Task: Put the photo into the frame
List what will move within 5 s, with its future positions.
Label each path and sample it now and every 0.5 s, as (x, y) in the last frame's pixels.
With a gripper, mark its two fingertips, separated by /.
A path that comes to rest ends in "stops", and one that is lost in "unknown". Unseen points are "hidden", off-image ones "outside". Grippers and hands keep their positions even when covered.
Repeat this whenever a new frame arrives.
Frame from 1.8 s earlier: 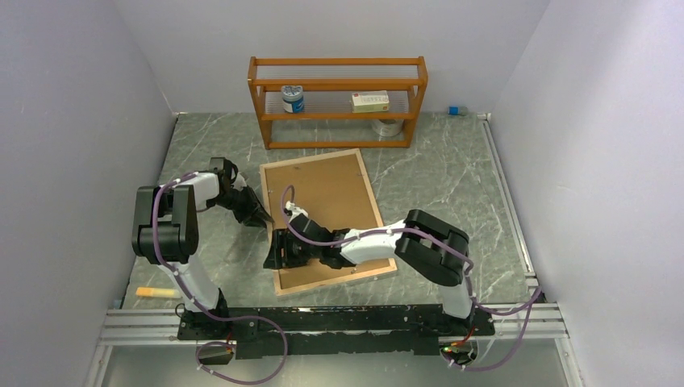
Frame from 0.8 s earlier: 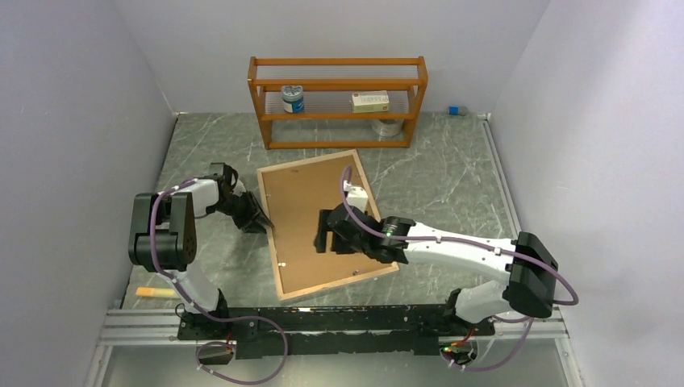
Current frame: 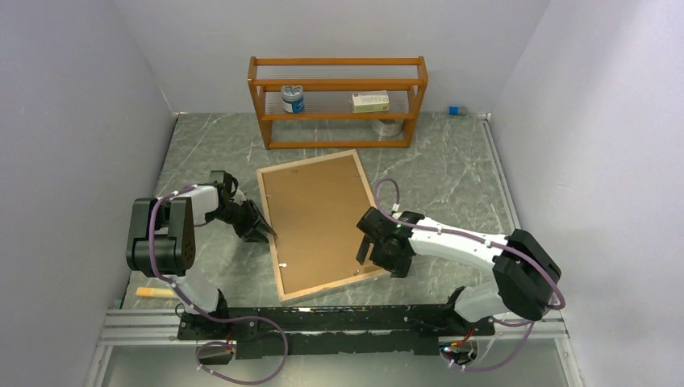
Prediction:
robot's left gripper: (268, 240)/(275, 233) (270, 241)/(275, 235) (271, 241)/(275, 236) (272, 242)/(276, 238) (272, 242)/(276, 238) (272, 242)/(276, 238) (272, 244)/(275, 240) (264, 243)/(276, 231) (252, 187)/(270, 176) (252, 174)/(270, 168) (267, 173)/(276, 170)
robot's right gripper: (364, 262)/(392, 273) (354, 270)/(380, 281) (358, 275)/(371, 281) (360, 270)/(381, 278) (360, 269)/(384, 277) (362, 267)/(384, 275) (369, 265)/(375, 267) (361, 250)/(385, 255) (366, 198)/(391, 204) (364, 203)/(387, 207) (358, 204)/(378, 208)

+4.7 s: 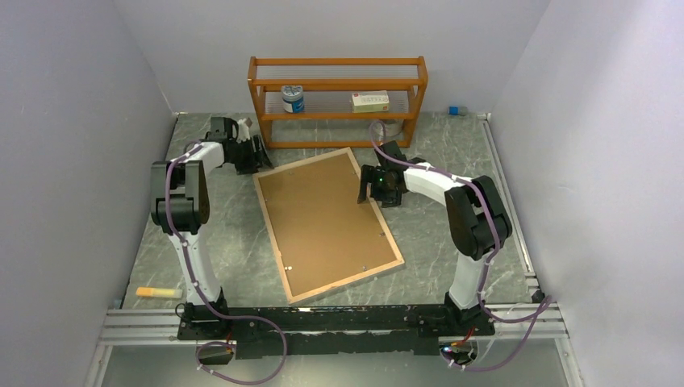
wooden picture frame with photo: (324, 222) (331, 236) (333, 242) stops
robot's left gripper: (259, 171)/(273, 167) (269, 184)/(276, 181) (269, 189)/(280, 185) (269, 189)/(277, 186) (269, 190)/(277, 186) (269, 190)/(277, 186) (270, 189)/(277, 185) (260, 188)/(277, 179) (240, 201)/(263, 187) (212, 220)/(236, 201) (204, 233)/(228, 211)
robot's right gripper: (360, 201)/(382, 205) (363, 213)/(382, 217) (352, 190)/(367, 196) (298, 193)/(306, 197) (290, 188)/(298, 192) (287, 184)/(295, 188) (280, 181)/(293, 187) (302, 162)/(322, 168) (328, 188)/(352, 188) (270, 257)/(289, 246) (280, 267)/(292, 259)

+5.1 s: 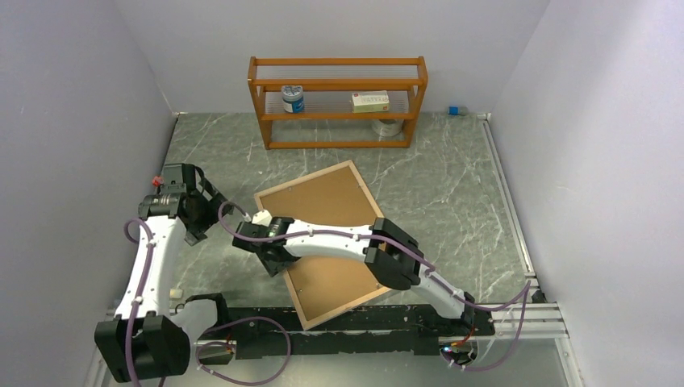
wooden picture frame with photo: (332, 242) (332, 242) (335, 240) (331, 234) (328, 232) (324, 228) (322, 222) (321, 214) (321, 204) (324, 194) (340, 184)
robot's left gripper: (206, 235)/(229, 213) (217, 240)/(237, 217) (253, 236)/(266, 214) (266, 225)/(272, 205) (269, 209)/(270, 206) (261, 199)/(264, 194) (259, 192)/(261, 187) (258, 190)/(261, 185) (246, 180)/(258, 155) (222, 156)/(236, 128) (225, 171)/(238, 143)
robot's right gripper: (280, 269)/(292, 261) (283, 268)/(286, 266) (287, 264)/(291, 262) (284, 258)/(288, 256) (280, 255)/(291, 251) (265, 258)/(288, 243) (290, 245)/(305, 234) (293, 235)/(299, 229) (298, 220)/(303, 214) (313, 182)/(320, 177) (345, 167)/(352, 164)

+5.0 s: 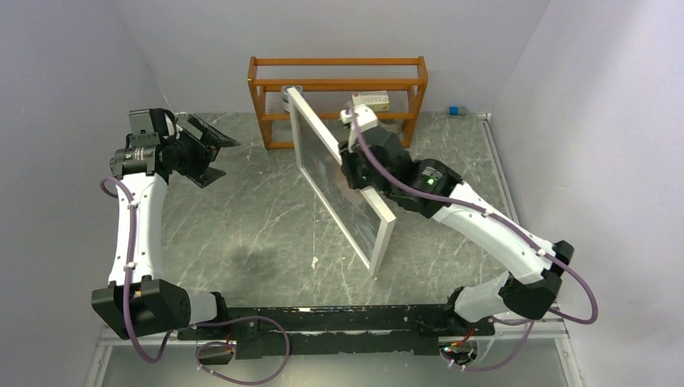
wooden picture frame with photo: (339, 184) (358, 188) (361, 207) (350, 228) (340, 238) stops
robot's left gripper: (224, 171)/(238, 143) (234, 196)/(247, 169) (254, 229)/(270, 205) (271, 227)/(289, 207) (283, 211)/(298, 194) (295, 195)/(312, 181) (273, 194)/(296, 183) (245, 225)/(269, 209) (246, 261)/(267, 239) (250, 271)/(269, 247) (264, 274)/(282, 250)
robot's right gripper: (344, 167)/(352, 164) (378, 164)/(384, 163) (399, 191)/(404, 192) (398, 228)/(403, 230) (381, 247)/(395, 256) (376, 247)/(392, 255) (394, 227)/(416, 238) (398, 187)/(421, 199) (405, 183)/(426, 194) (396, 173)/(415, 181) (398, 181)/(416, 190)

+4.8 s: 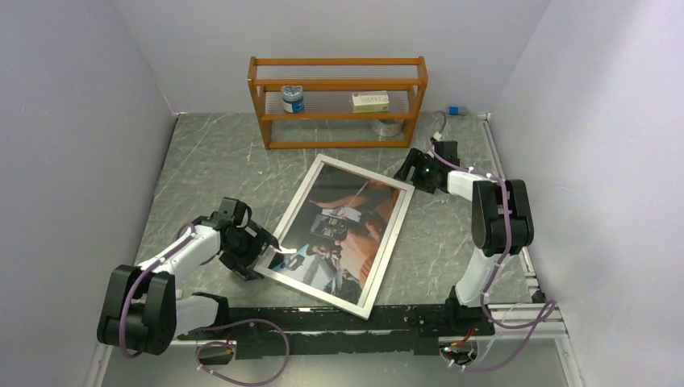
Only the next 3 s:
robot's left gripper: (263, 275)/(280, 251) (260, 259)/(279, 238) (256, 229)/(277, 210) (265, 194)/(283, 176) (249, 204)/(270, 187) (219, 173)/(246, 159) (160, 208)/(196, 191)
robot's right gripper: (394, 177)/(412, 186) (407, 197)/(424, 205) (409, 211)/(425, 219) (396, 240)/(411, 247) (412, 224)/(432, 236) (449, 181)/(477, 195) (493, 187)/(526, 209)

